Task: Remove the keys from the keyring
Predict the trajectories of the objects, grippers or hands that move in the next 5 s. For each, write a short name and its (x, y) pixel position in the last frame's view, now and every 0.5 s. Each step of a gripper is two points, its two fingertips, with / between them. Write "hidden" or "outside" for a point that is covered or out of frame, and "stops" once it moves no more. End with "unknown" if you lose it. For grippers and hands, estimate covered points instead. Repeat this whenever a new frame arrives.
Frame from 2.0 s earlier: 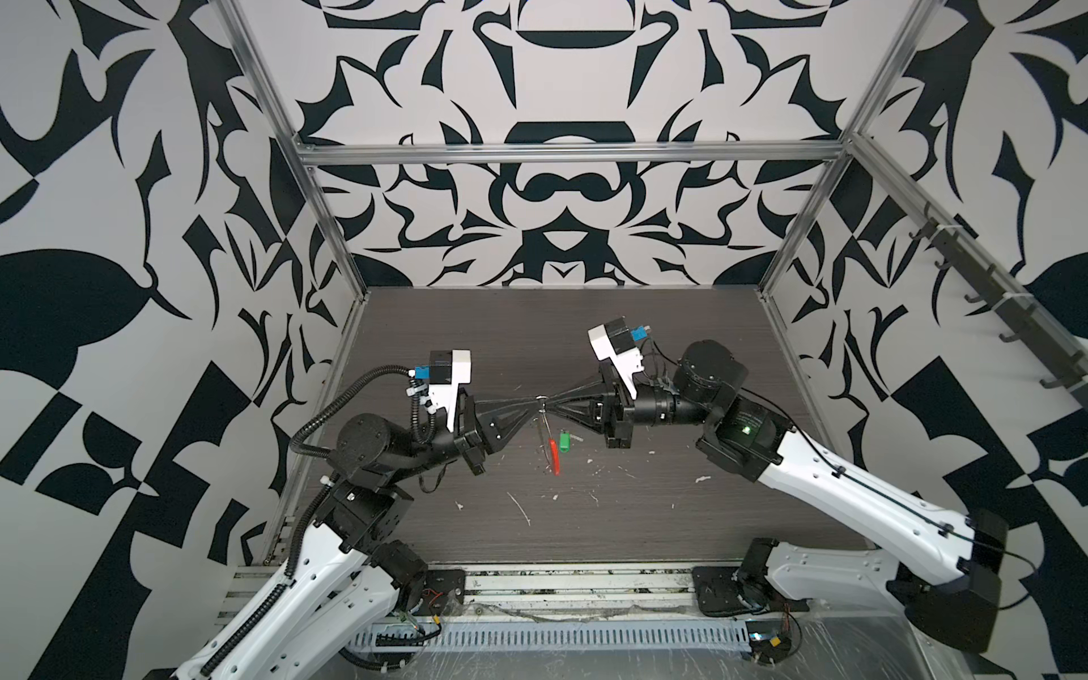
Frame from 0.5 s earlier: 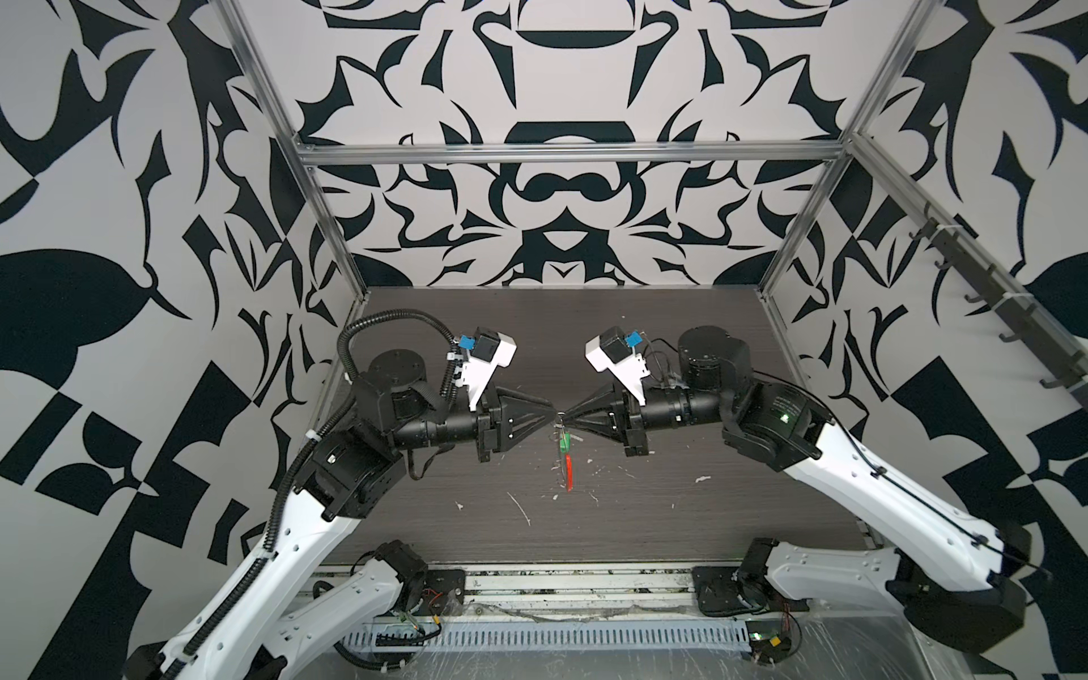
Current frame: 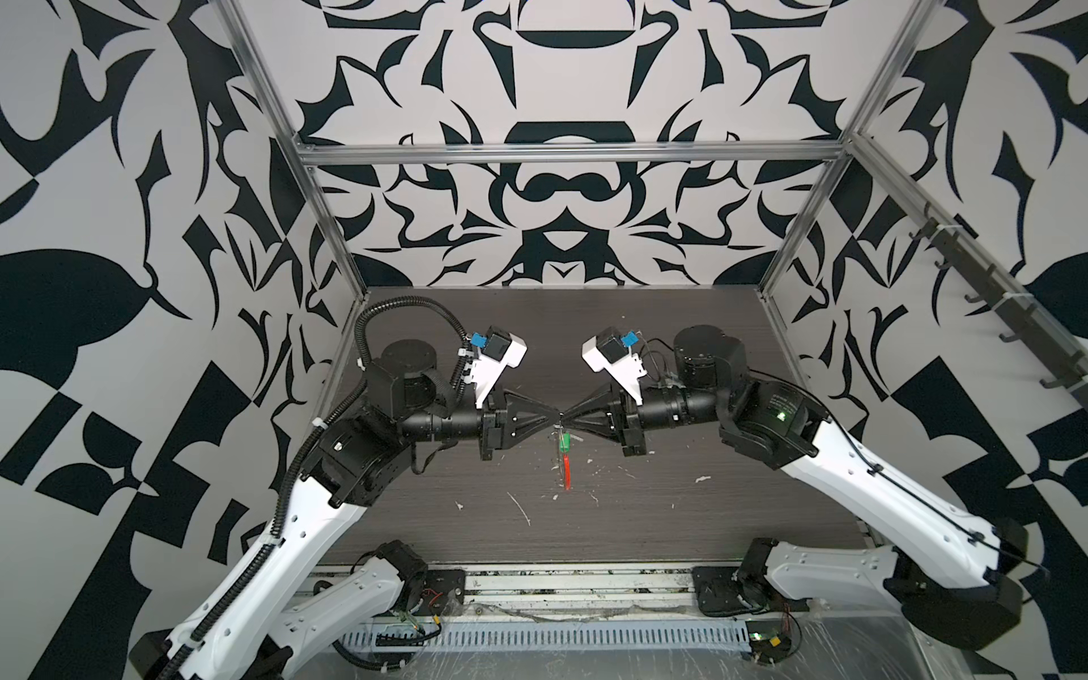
right gripper: (563, 415)/(563, 420) (563, 413)/(563, 418) (580, 398)/(573, 420) (569, 403)/(566, 428) (560, 413)/(560, 428) (559, 414)/(558, 425) (561, 406)/(558, 426) (564, 399)/(558, 426) (549, 403)/(549, 425) stops

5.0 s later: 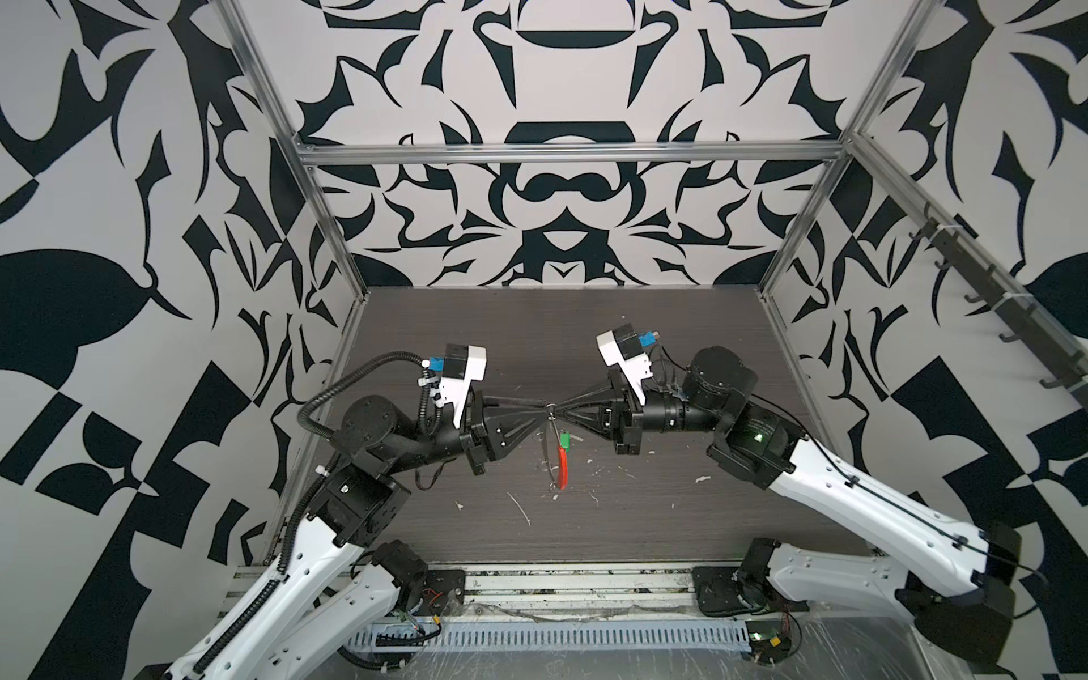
large metal keyring with red grip: (554, 454) (573, 445) (573, 450) (571, 455) (566, 455) (559, 454) (559, 447) (564, 430) (551, 435) (558, 442) (562, 451)
right gripper: (552, 408)/(552, 413) (569, 410)/(569, 415) (568, 416)/(568, 422) (568, 416)/(568, 422) (571, 408)/(569, 419) (575, 398)/(571, 415) (572, 386)/(567, 405) (556, 389)/(554, 398) (554, 393)/(554, 399) (554, 394)/(554, 399) (560, 407)/(560, 412)

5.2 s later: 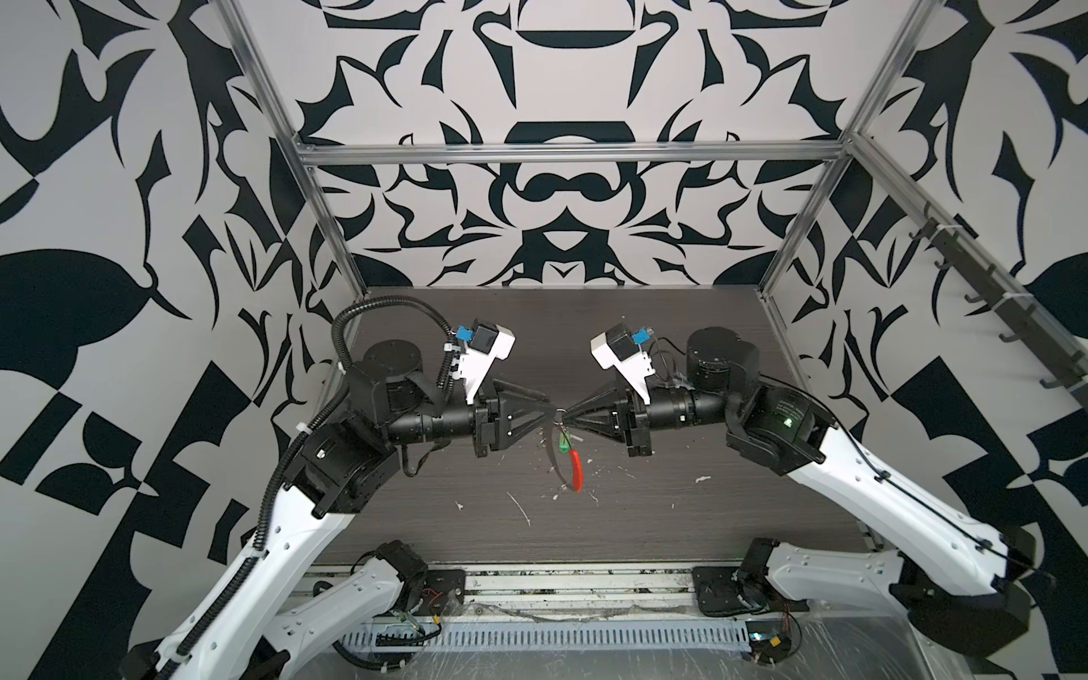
right gripper: (563, 413)/(563, 418) (563, 415)/(563, 420) (561, 415)/(561, 420) (569, 408)/(566, 419) (580, 398)/(572, 420) (567, 400)/(562, 425) (566, 399)/(562, 419) (565, 407)/(564, 418) (562, 414)/(562, 420) (557, 423)/(557, 429) (563, 425)/(562, 445)

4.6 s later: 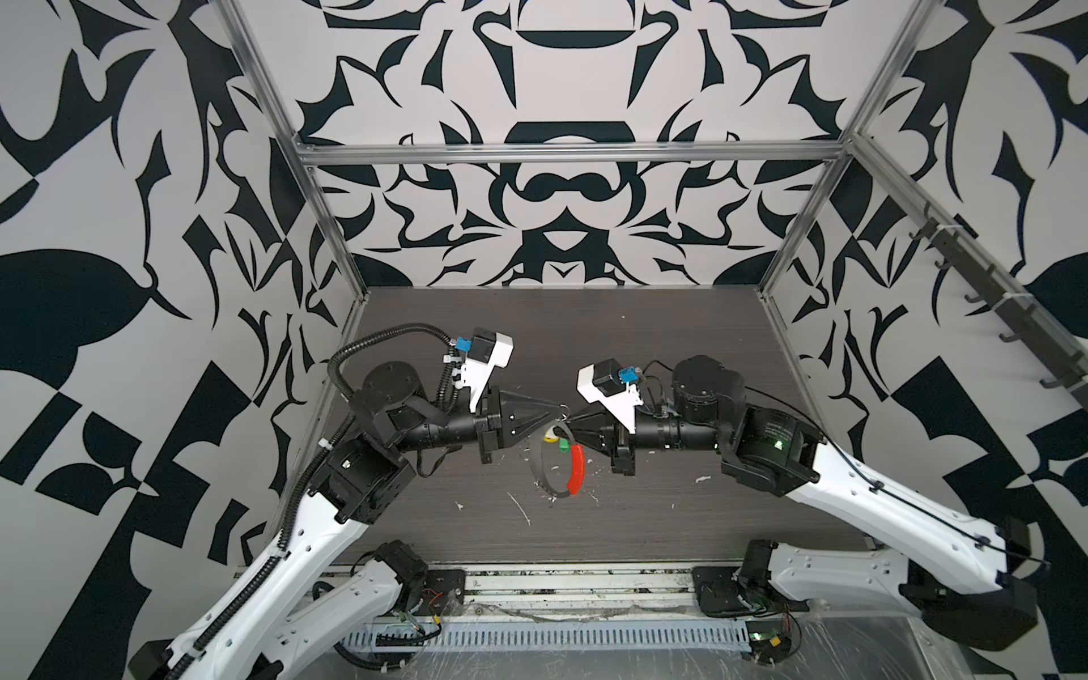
yellow-headed key: (552, 435) (556, 440) (558, 442) (558, 440) (549, 442) (561, 442) (568, 444) (571, 447) (570, 450) (567, 445) (563, 438)
right gripper: (556, 425)/(556, 430) (564, 425)/(563, 447) (588, 406)/(580, 435) (559, 410)/(559, 427) (556, 418)/(556, 425) (558, 420)/(558, 425) (565, 422)/(565, 427) (569, 426)/(569, 431) (568, 427)/(568, 432) (573, 416)/(569, 431) (573, 406)/(566, 429)

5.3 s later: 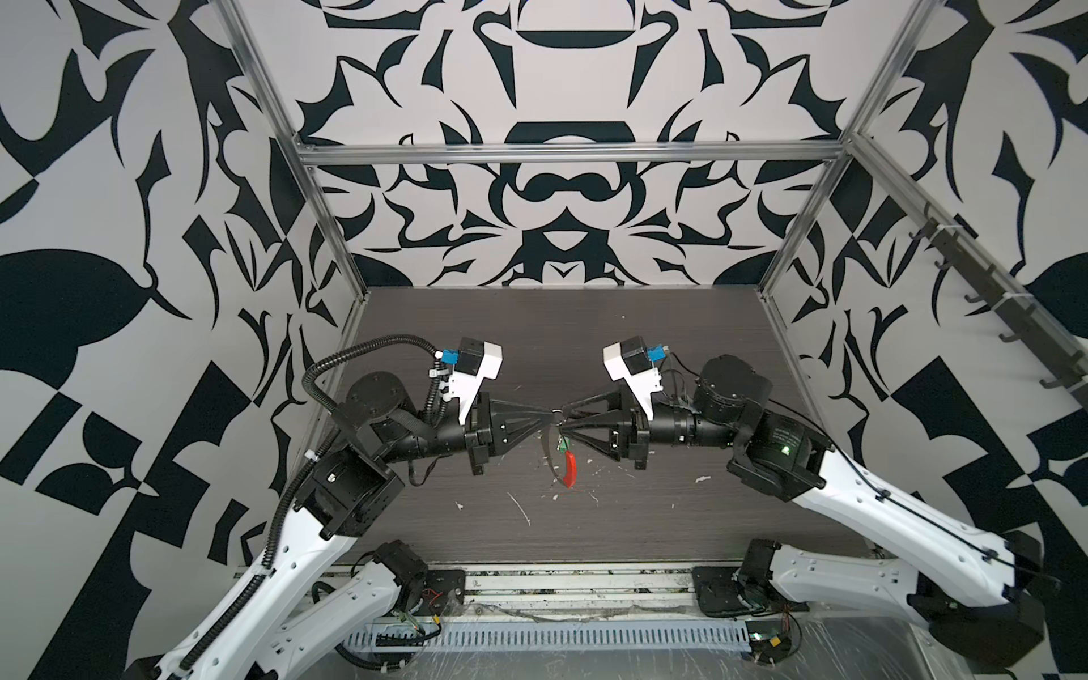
right gripper: (566, 406)/(561, 428) (561, 415)/(559, 424) (560, 418)/(560, 423) (564, 423)/(564, 428) (564, 428)/(564, 433) (564, 427)/(564, 432) (563, 425)/(563, 430) (580, 408)/(573, 432) (582, 402)/(573, 433) (571, 401)/(562, 429) (565, 403)/(559, 424)

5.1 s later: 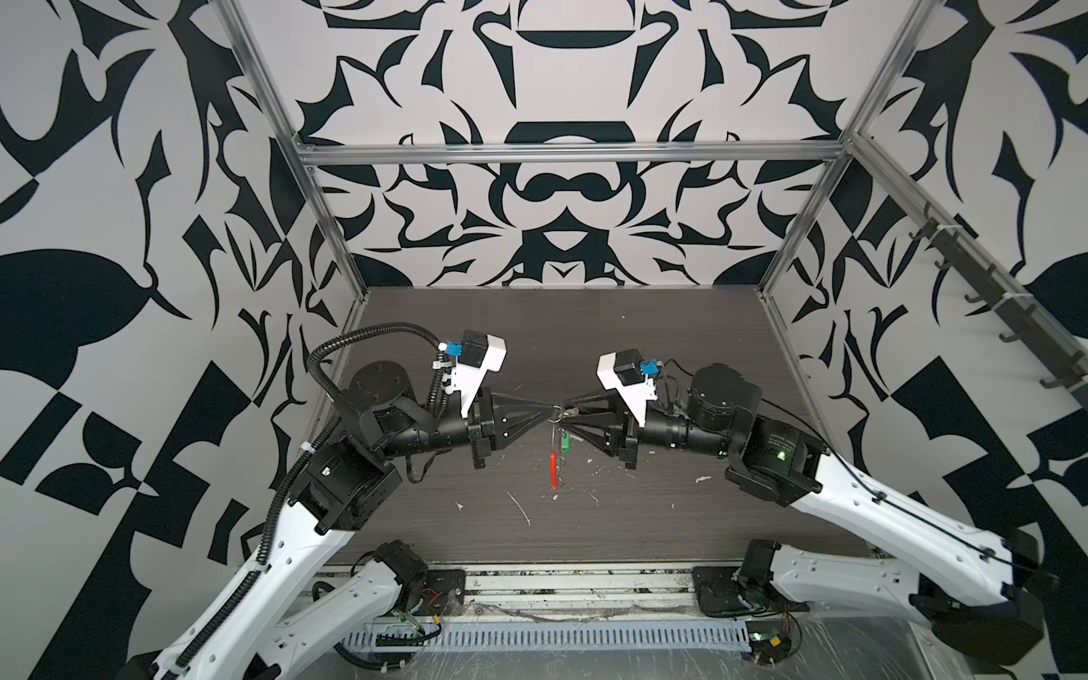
large metal keyring with red grip: (554, 452) (563, 449) (563, 451) (561, 452) (559, 445) (551, 436) (542, 430) (534, 422) (529, 416) (532, 423) (530, 427)
yellow-headed key: (566, 413) (561, 416) (561, 416) (560, 414) (557, 413) (549, 415) (556, 424) (569, 436) (586, 448) (611, 462) (607, 466)
left gripper: (554, 408)/(554, 413) (554, 407)/(554, 412) (555, 407)/(555, 412) (555, 407)/(555, 412) (551, 402)/(551, 407) (543, 392)/(543, 395) (533, 388)/(533, 391) (524, 386)/(524, 389) (516, 385)/(516, 389) stops
right gripper: (564, 403)/(559, 423) (565, 404)/(561, 426) (566, 402)/(561, 427) (563, 402)/(560, 423) (558, 407)/(557, 416) (551, 408)/(551, 414) (560, 418)/(560, 425) (574, 432)/(574, 437) (590, 444)/(591, 449) (611, 453)/(613, 460) (607, 456)/(610, 462)

